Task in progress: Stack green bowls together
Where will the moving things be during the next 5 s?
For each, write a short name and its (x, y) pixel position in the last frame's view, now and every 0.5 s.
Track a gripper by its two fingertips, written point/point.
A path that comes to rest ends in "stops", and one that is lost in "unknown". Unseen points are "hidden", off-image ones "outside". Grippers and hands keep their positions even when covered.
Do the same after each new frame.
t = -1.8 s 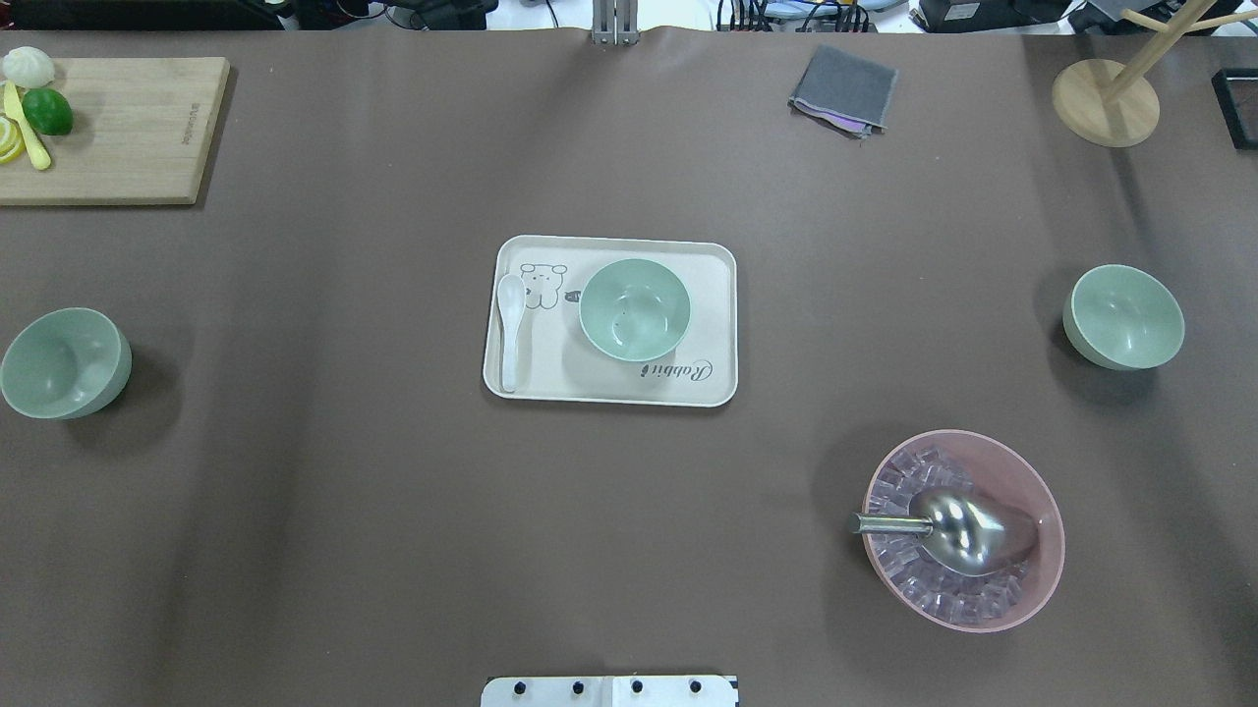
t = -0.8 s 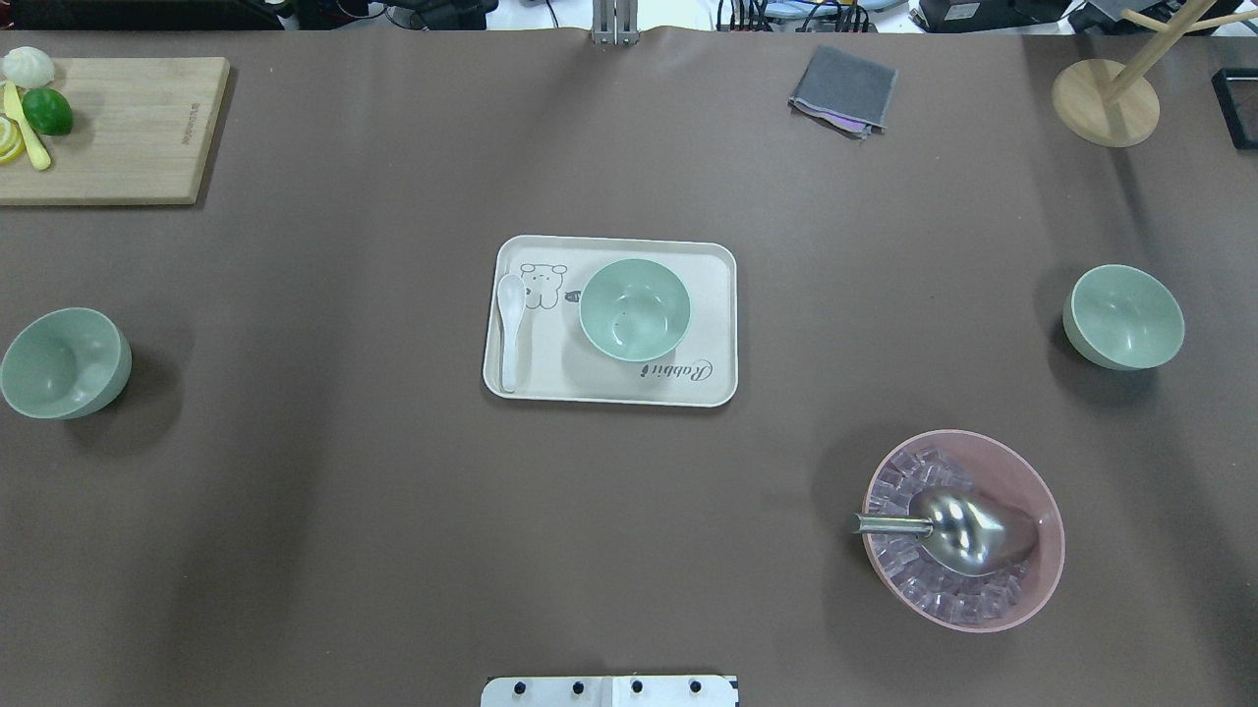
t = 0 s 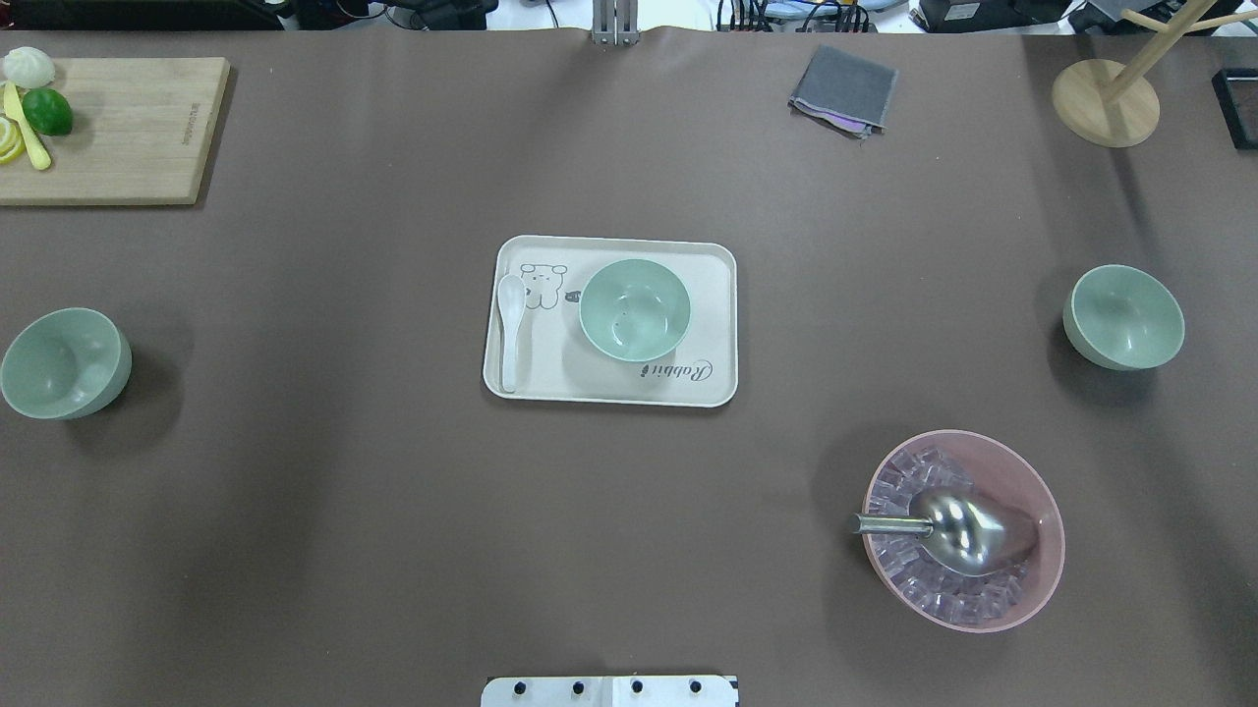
green bowl: (65, 363) (65, 363) (65, 363) (65, 363) (65, 363) (65, 363) (65, 363) (74, 355) (91, 339) (168, 318) (310, 297)
robot's left gripper: outside outside outside outside outside outside/(25, 342) outside/(28, 355) (18, 351)/(20, 352) (36, 334)/(38, 335) (97, 301)/(99, 302) (278, 287)/(280, 287)

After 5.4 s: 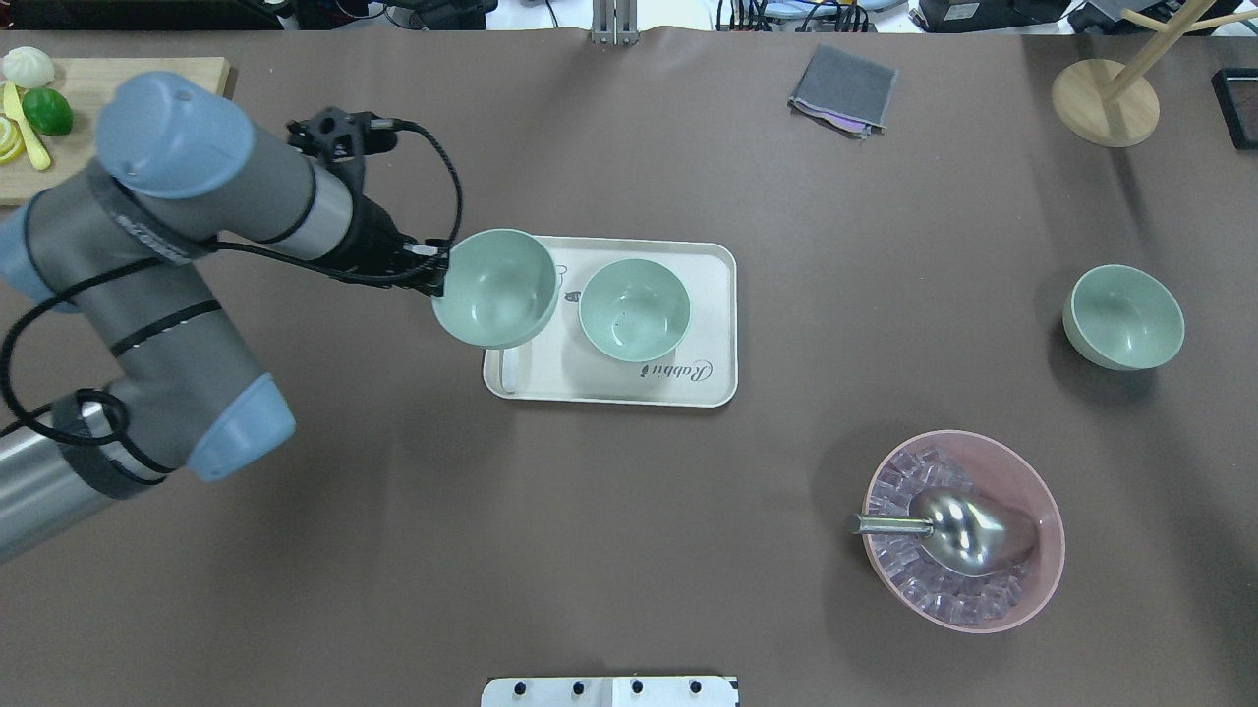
green bowl: (495, 287) (611, 283) (643, 280) (641, 288) (639, 298) (639, 305) stops
robot's left gripper: (439, 286)/(442, 286) (561, 285)/(564, 284) (590, 284)/(592, 283) (584, 291)/(587, 290) (582, 304)/(585, 304) (581, 306)/(584, 305) (584, 314)/(587, 314) (584, 315)/(587, 315) (555, 319)/(600, 317) (412, 306)/(491, 319) (190, 256)/(263, 289)

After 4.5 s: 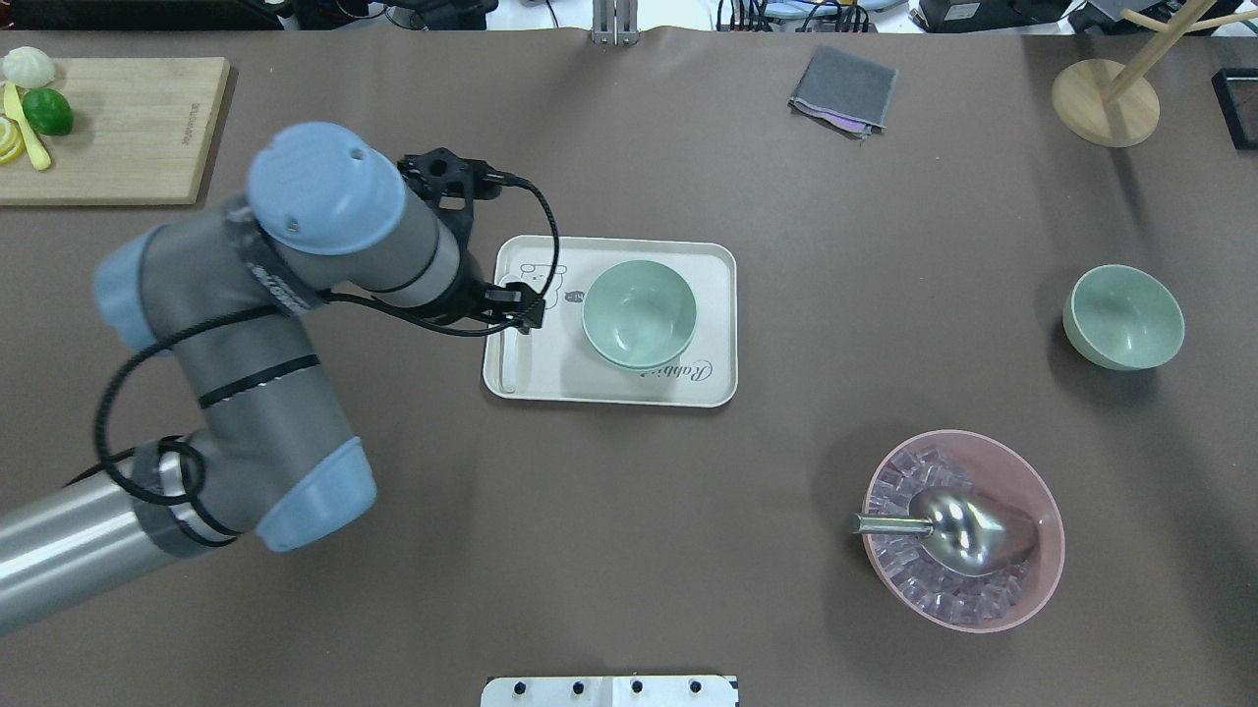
green bowl: (1124, 318) (1124, 318) (1124, 318) (1124, 318) (1124, 318) (1124, 318) (1124, 318) (1122, 317) (1102, 295) (1030, 224) (924, 179)
robot's left gripper: (421, 308)/(500, 320) (202, 259)/(275, 290) outside/(45, 255) outside outside outside outside outside outside outside outside
robot's right gripper: outside outside outside (1196, 330)/outside (1165, 304)/(1230, 301) (1155, 315)/(1200, 313) (1157, 324)/(1201, 322) (1174, 327)/(1185, 327) (1152, 287)/(1157, 287) (1084, 213)/(1088, 214) (984, 187)/(988, 188)

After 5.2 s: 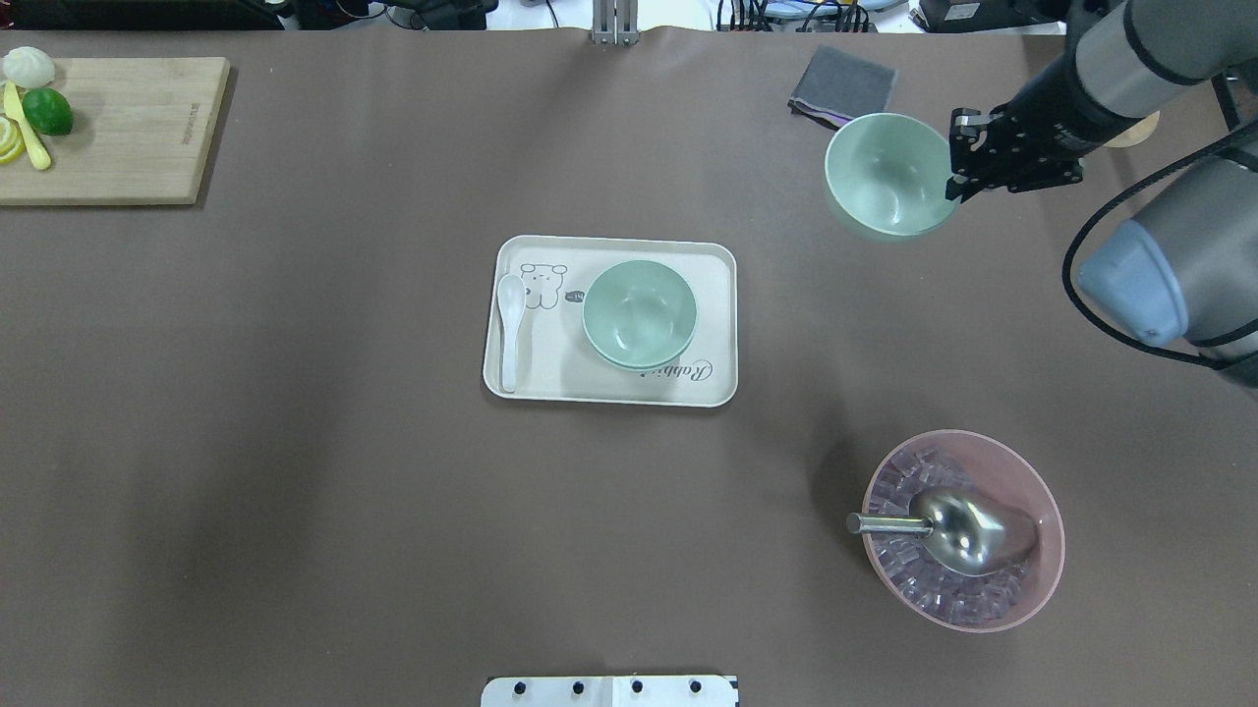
green bowl: (890, 177) (796, 204) (715, 234) (652, 269) (633, 308) stops
robot's right gripper: (948, 192)/(952, 194) (832, 228)/(836, 229) (734, 267)/(738, 269) (695, 313)/(699, 315) (685, 325)/(689, 326) (688, 326)/(692, 327) (679, 322)/(704, 330) (667, 287)/(737, 307) (733, 220)/(809, 236) (900, 189)/(979, 191) (1128, 212)/(1210, 201)

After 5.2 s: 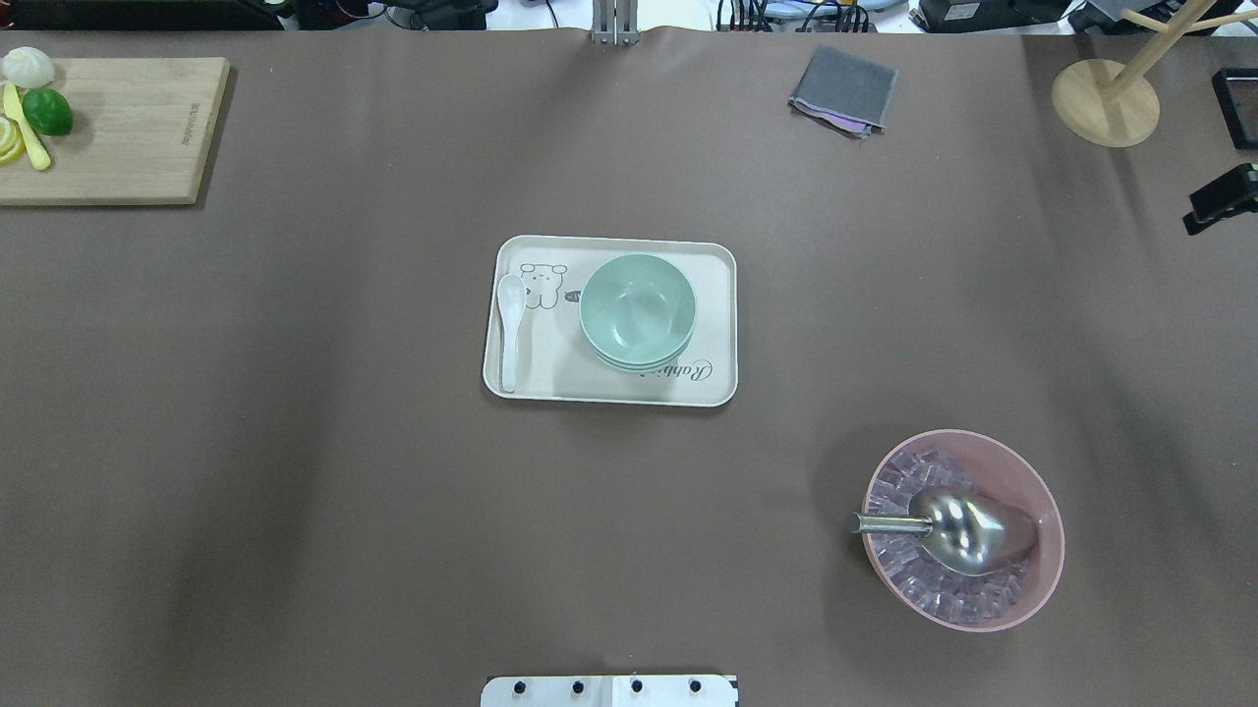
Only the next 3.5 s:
robot's right gripper: (1193, 226)/outside outside outside outside stops

